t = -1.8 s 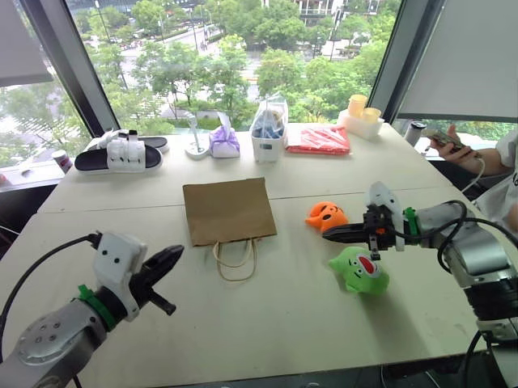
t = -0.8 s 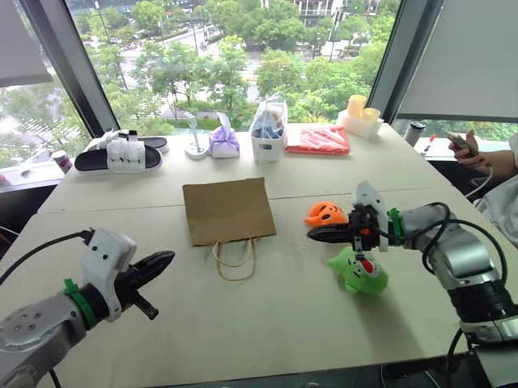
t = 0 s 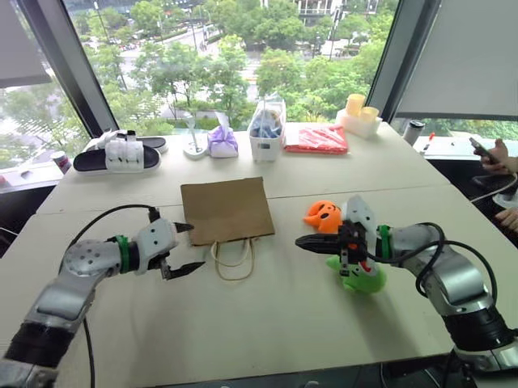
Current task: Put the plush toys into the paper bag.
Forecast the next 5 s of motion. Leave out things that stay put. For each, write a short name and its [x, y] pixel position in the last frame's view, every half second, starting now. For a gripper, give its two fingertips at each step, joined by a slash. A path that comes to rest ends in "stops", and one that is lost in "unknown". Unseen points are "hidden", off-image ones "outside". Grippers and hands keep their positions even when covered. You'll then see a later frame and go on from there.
brown paper bag: [227, 212] [228, 213] [229, 214] [231, 220] [226, 228] [219, 210] [222, 213] [229, 224] stops
green plush toy: [359, 269] [355, 267] [352, 264] [352, 265] [347, 263] [346, 263] [347, 263] [348, 264] [347, 264] [346, 263] [345, 259]
orange plush toy: [325, 217] [322, 216] [318, 215] stops
left gripper: [206, 262]/[194, 226] [218, 237]/[211, 215] [231, 211]/[227, 203] [235, 206]/[233, 203] [231, 195]/[229, 192] [216, 144]/[213, 141] [223, 174]/[220, 171] [236, 225]/[234, 222] [238, 213]/[236, 210] [237, 195]/[235, 192] [236, 198]/[233, 195]
right gripper: [295, 243]/[296, 240] [271, 242]/[273, 238] [247, 240]/[249, 236] [230, 240]/[234, 236] [230, 245]/[233, 241] [234, 247]/[237, 242] [251, 244]/[256, 238] [272, 240]/[279, 232] [305, 245]/[321, 227] [329, 262]/[348, 239] [336, 258]/[347, 247]

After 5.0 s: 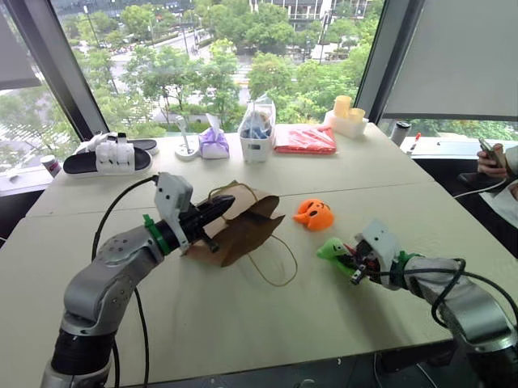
green plush toy: [345, 259] [276, 247] [237, 238] [219, 235] [219, 234] [223, 237] [225, 234] [224, 234] [223, 235] stops
orange plush toy: [315, 215] [315, 215] [313, 214] [312, 214] [314, 215] [314, 214] [315, 212] [323, 209] [300, 213] [269, 219] [238, 226]
left gripper: [236, 198]/[233, 195] [236, 200]/[233, 196] [238, 199]/[236, 195] [236, 188]/[233, 185] [230, 184]/[228, 181] [239, 194]/[236, 191] [240, 197]/[238, 195] [240, 197]/[237, 194] [241, 196]/[239, 194] [244, 196]/[241, 193] [246, 196]/[244, 193]
right gripper: [336, 258]/[347, 247] [268, 248]/[278, 238] [231, 237]/[240, 227] [210, 230]/[222, 215] [230, 231]/[248, 203] [274, 215]/[296, 193] [294, 215]/[310, 198] [310, 212]/[319, 201] [288, 217]/[297, 206] [257, 224]/[266, 212] [225, 231]/[235, 218]

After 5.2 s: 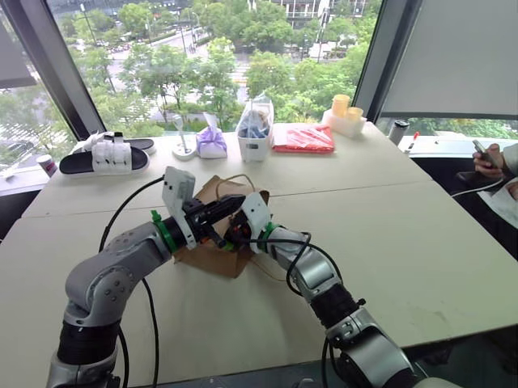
brown paper bag: [222, 228] [224, 229] [224, 230] [229, 227] [235, 223] [240, 220] stops
green plush toy: [220, 238] [222, 238] [222, 238] [227, 235] [233, 230] [240, 226] [239, 226] hidden hidden hidden hidden
orange plush toy: [238, 226] [252, 229] [252, 228] [253, 221] [254, 212] [255, 203] [253, 203] [250, 203] [246, 203] [248, 203] hidden
left gripper: [246, 197]/[244, 194] [242, 200]/[240, 196] [242, 199]/[240, 196] [238, 193]/[236, 191] [233, 186]/[230, 184] [227, 179]/[224, 178] [227, 197]/[207, 192] [230, 217]/[204, 206] [230, 243]/[204, 227] [231, 243]/[206, 226] [249, 233]/[221, 218]
right gripper: [223, 233]/[236, 215] [245, 220]/[266, 197] [273, 256]/[291, 234] [278, 238]/[292, 221] [285, 209]/[292, 199] [291, 181]/[293, 178] [280, 190]/[291, 179] [285, 198]/[299, 186] [293, 211]/[301, 205] [263, 224]/[266, 221] [252, 223]/[254, 220]

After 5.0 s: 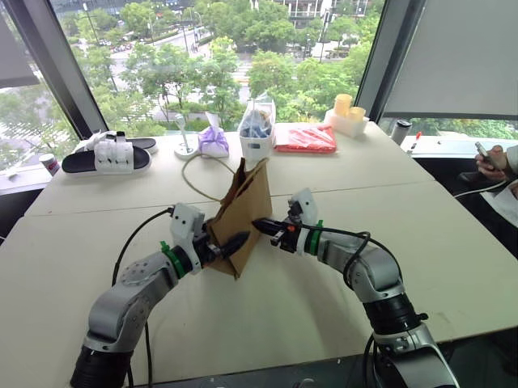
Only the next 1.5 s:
brown paper bag: [238, 220] [241, 221] [273, 217] [267, 223]
left gripper: [249, 233]/[221, 218] [241, 224]/[228, 218] [257, 213]/[252, 210] [246, 229]/[241, 224]
right gripper: [252, 223]/[254, 220] [266, 220]/[268, 217] [346, 232]/[349, 230] [349, 240]/[352, 238]

